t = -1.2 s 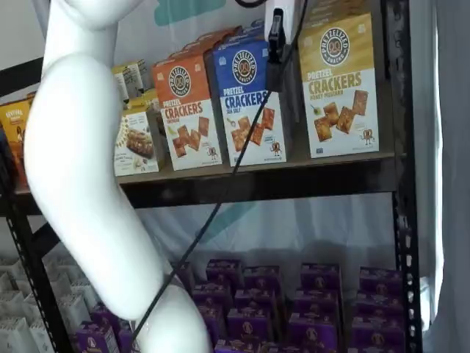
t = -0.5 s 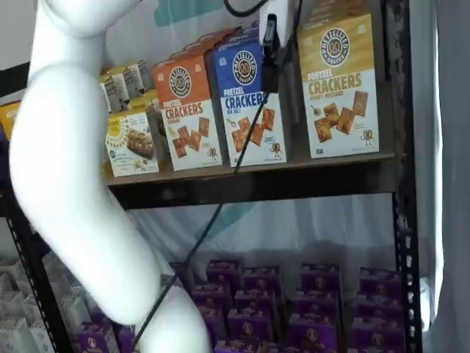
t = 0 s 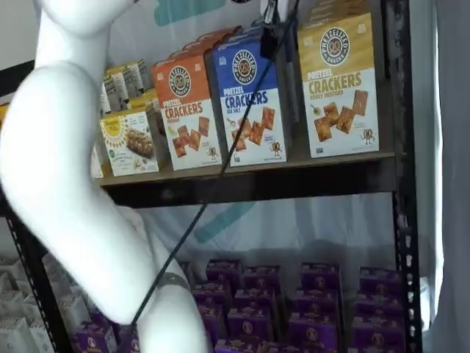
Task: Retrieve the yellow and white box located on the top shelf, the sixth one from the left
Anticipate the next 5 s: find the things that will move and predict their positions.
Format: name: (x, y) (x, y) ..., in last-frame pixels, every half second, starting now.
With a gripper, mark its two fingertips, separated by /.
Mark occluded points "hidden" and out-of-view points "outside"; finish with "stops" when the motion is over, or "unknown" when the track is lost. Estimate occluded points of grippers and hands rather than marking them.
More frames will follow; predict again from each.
gripper: (270, 55)/(282, 19) (294, 48)/(299, 6) (306, 49)/(309, 11) (314, 51)/(316, 17) (321, 54)/(322, 24) (323, 56)/(325, 32) (324, 58)/(325, 37) (322, 60)/(324, 39) (322, 57)/(323, 39) (322, 54)/(323, 38) (320, 52)/(321, 38)

